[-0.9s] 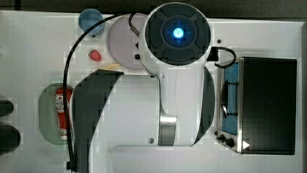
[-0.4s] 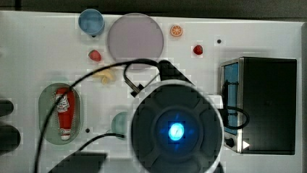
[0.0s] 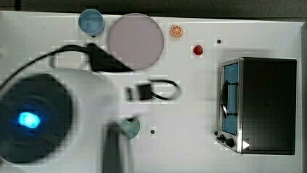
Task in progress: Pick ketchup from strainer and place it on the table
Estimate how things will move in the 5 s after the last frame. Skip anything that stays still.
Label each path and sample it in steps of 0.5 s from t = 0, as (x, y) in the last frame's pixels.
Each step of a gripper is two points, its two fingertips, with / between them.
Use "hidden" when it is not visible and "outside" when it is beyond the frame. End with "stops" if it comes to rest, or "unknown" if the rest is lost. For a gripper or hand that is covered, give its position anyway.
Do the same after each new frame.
red ketchup bottle: hidden (65, 112) (65, 112) (65, 112) (65, 112) (65, 112) (66, 112) (63, 114) (54, 109) (72, 101) hidden
gripper: (131, 104)/(100, 83) (70, 107)/(40, 99) (42, 121)/(13, 121) (59, 119)/(35, 120) (67, 115)/(44, 115) (71, 115)/(49, 115) (70, 112)/(56, 112) (68, 117)/(54, 116) (58, 114)/(40, 112) (78, 105)/(60, 103) (130, 80)/(112, 78)

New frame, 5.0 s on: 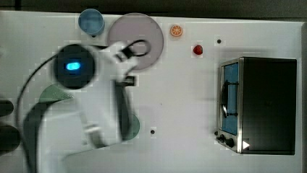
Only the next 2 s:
gripper: (125, 81)/(107, 79) (180, 82)/(162, 78) (181, 99)/(166, 95) (175, 101)/(157, 96) (175, 102)/(154, 97)

